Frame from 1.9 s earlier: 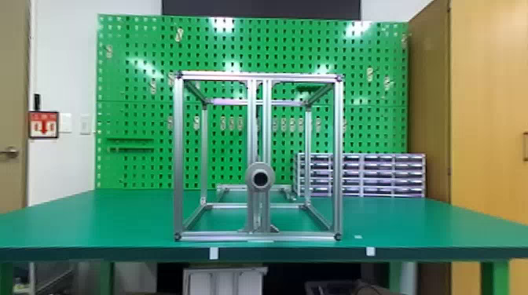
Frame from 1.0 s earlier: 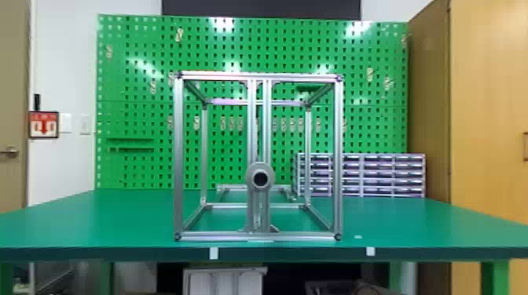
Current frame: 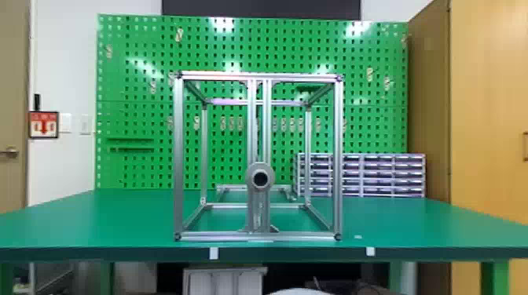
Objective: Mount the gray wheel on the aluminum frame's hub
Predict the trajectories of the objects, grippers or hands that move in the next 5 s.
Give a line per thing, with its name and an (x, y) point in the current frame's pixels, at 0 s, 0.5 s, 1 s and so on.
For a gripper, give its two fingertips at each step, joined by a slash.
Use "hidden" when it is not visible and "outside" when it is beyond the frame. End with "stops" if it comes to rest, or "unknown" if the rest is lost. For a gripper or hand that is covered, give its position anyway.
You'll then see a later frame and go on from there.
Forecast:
gray five-spoke wheel: (299, 293) (305, 293) (283, 293) (282, 269) (276, 239) (267, 215) (267, 204) (262, 205) (260, 194) (248, 189) (249, 185)
robot's right gripper: outside outside (352, 290)/(358, 289) (353, 255)/(360, 255) (351, 226)/(357, 226) (347, 203)/(354, 202) (345, 193)/(352, 193) (336, 197)/(343, 197) (333, 188)/(339, 188) (318, 186)/(324, 186) (320, 183)/(326, 182)

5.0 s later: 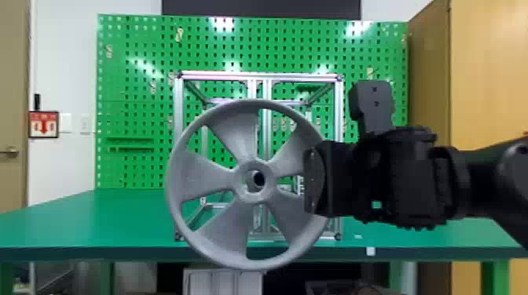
robot's left gripper: outside (108, 269)/(169, 268) (133, 238)/(182, 228) (148, 228)/(190, 213) (155, 221)/(194, 207) (168, 217)/(199, 206) (179, 206)/(207, 197) (176, 206)/(198, 199) (179, 210)/(195, 205) (182, 205)/(195, 200) (182, 198)/(195, 194)

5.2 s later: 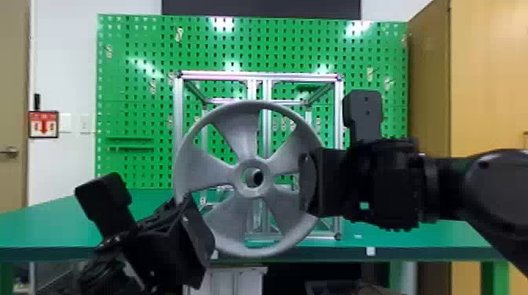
gray five-spoke wheel: (250, 179) (250, 178) (254, 179) (255, 179) stops
robot's left gripper: (182, 196)/(195, 192) (181, 192)/(193, 189) (184, 192)/(196, 188) (182, 191)/(195, 188) (181, 193)/(193, 190) (182, 191)/(195, 188) (181, 188)/(194, 185) (180, 189)/(193, 186) (175, 185)/(188, 182) (179, 189)/(193, 187) (184, 187)/(197, 185)
robot's right gripper: (316, 181)/(322, 181) (317, 183)/(323, 183) (318, 183)/(324, 183) (321, 185)/(326, 185) (324, 186)/(329, 186) stops

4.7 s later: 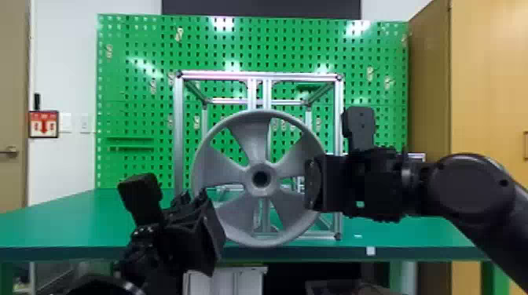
robot's left gripper: (184, 189)/(197, 187) (184, 188)/(197, 186) (180, 189)/(194, 187) (181, 187)/(194, 186) (176, 185)/(189, 184) (180, 183)/(193, 182) (179, 185)/(193, 184) (179, 186)/(195, 184) (169, 189)/(202, 187) (151, 195)/(195, 188) (151, 195)/(195, 187)
robot's right gripper: (326, 185)/(331, 185) (327, 185)/(332, 185) (327, 186)/(332, 186) (328, 186)/(333, 186) (321, 186)/(326, 186) (322, 186)/(326, 186) (320, 187)/(325, 188) (317, 188)/(328, 188) (314, 187)/(348, 188) (309, 187)/(354, 188) (304, 187)/(349, 189)

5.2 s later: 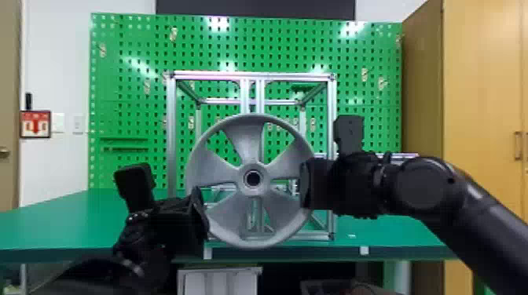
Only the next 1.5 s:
robot's left gripper: (150, 195)/(195, 187) (153, 196)/(197, 187) (164, 194)/(207, 187) (168, 192)/(210, 187)

